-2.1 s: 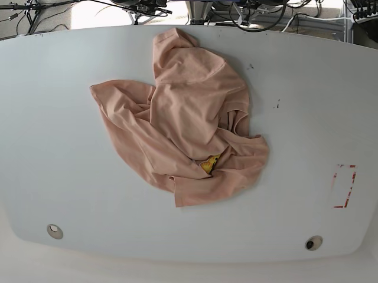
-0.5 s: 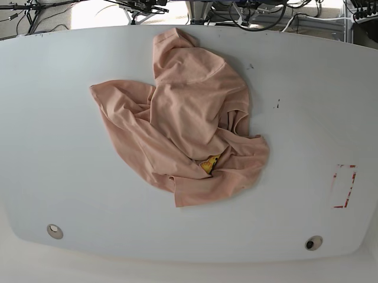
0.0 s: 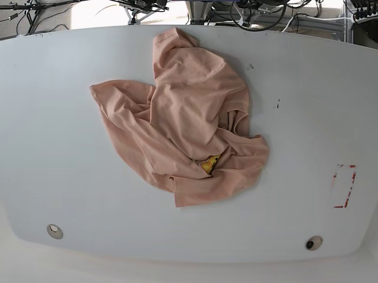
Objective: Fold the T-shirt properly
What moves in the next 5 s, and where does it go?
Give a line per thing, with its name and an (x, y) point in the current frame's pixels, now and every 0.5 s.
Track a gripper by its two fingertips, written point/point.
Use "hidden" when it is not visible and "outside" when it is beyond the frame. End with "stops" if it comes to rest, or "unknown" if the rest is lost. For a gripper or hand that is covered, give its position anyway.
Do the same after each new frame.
robot's left gripper: (242, 7)/(241, 6) (242, 7)/(241, 6) (244, 3)/(243, 2) (244, 4)/(242, 4) (244, 3)/(242, 3) (244, 4)/(243, 4) (244, 4)/(243, 3) (244, 3)/(243, 3) outside outside outside
robot's right gripper: (147, 10)/(147, 10) (147, 9)/(147, 9) (147, 5)/(147, 5) (147, 9)/(147, 9) (147, 9)/(147, 9) (146, 11)/(146, 11) (145, 11)/(145, 11) (145, 10)/(145, 10) (145, 6)/(145, 6) (142, 2)/(142, 2) outside

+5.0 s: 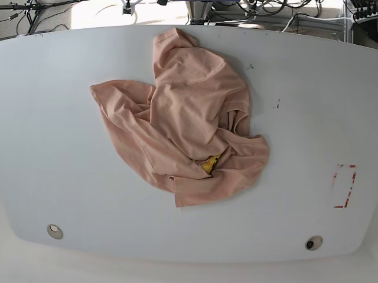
robot's left gripper: outside outside (250, 0)/outside outside outside outside outside outside outside (267, 1)/(264, 0) (269, 13)/(267, 12)
robot's right gripper: outside (142, 4)/(142, 4) (140, 2)/(140, 2) outside outside outside outside outside outside outside (103, 13)/(103, 13)

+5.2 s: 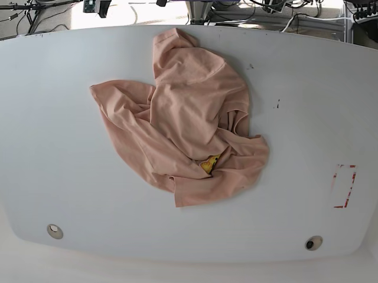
robot's left gripper: (272, 16)/(269, 15) (271, 23)/(268, 22) (272, 35)/(270, 34) (273, 56)/(270, 55) (276, 66)/(269, 64) (278, 77)/(269, 74) (280, 84)/(264, 78) (279, 84)/(265, 79) (277, 87)/(264, 82) (280, 89)/(265, 83) (281, 90)/(266, 85)
robot's right gripper: (102, 18)/(102, 18) (101, 33)/(101, 33) (100, 44)/(100, 44) (102, 57)/(102, 57) (107, 76)/(94, 76) (109, 82)/(89, 80) (111, 100)/(88, 97) (108, 131)/(86, 126) (116, 132)/(97, 128) (121, 123)/(104, 117) (111, 123)/(93, 118)

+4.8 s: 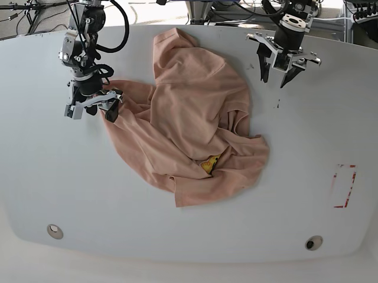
pink T-shirt: (187, 126) (187, 126) (187, 126) (187, 125) (187, 125) (186, 122) (186, 119) stops
robot's left gripper: (281, 89)/(266, 84) (281, 91)/(266, 86) (281, 91)/(266, 86) (281, 91)/(266, 86) (282, 92)/(267, 86) (284, 92)/(269, 87) (288, 95)/(273, 90) (288, 95)/(273, 91) (288, 99)/(273, 94) (291, 123)/(275, 119) (291, 129)/(275, 125)
robot's right gripper: (113, 122)/(97, 116) (117, 123)/(99, 119) (130, 121)/(113, 116) (133, 120)/(117, 116) (127, 117)/(118, 115) (122, 113)/(119, 112) (122, 99)/(121, 99) (122, 105)/(122, 105) (128, 105)/(127, 105) (118, 102)/(118, 102) (110, 106)/(109, 106)

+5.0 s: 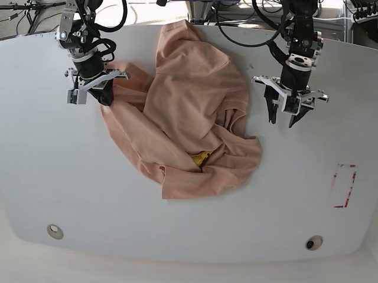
robot's left gripper: (290, 128)/(275, 124) (290, 130)/(273, 127) (285, 150)/(267, 148) (279, 139)/(260, 136) (275, 134)/(257, 132) (258, 142)/(240, 140) (247, 142)/(246, 142) (255, 149)/(242, 147) (251, 164)/(251, 164) (273, 179)/(272, 179) (298, 196)/(297, 196)
robot's right gripper: (109, 106)/(109, 106) (115, 109)/(114, 109) (111, 112)/(111, 112) (112, 110)/(111, 110) (112, 108)/(111, 108) (112, 108)/(111, 108) (112, 109)/(111, 109) (112, 109)/(111, 109) (110, 114)/(109, 114) (102, 132)/(101, 132) (95, 150)/(94, 150)

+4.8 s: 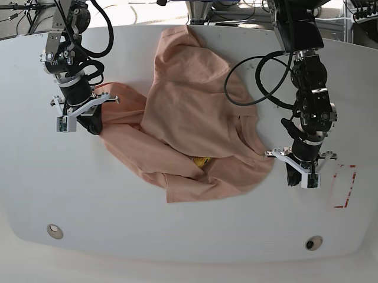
pink T-shirt: (185, 121) (180, 127) (175, 129) (170, 133) stops
robot's left gripper: (293, 188)/(292, 188) (302, 212)/(301, 212) (274, 214)/(273, 214) (302, 227)/(301, 227) (299, 204)/(272, 202) (291, 172)/(259, 167) (294, 149)/(264, 146) (279, 139)/(249, 134) (283, 137)/(255, 135) (278, 151)/(253, 154) (273, 152)/(249, 154)
robot's right gripper: (99, 135)/(98, 135) (86, 169)/(85, 169) (88, 179)/(87, 179) (92, 211)/(91, 211) (92, 194)/(92, 194) (94, 193)/(93, 193) (94, 186)/(94, 186) (93, 182)/(93, 182) (94, 181)/(94, 181) stops

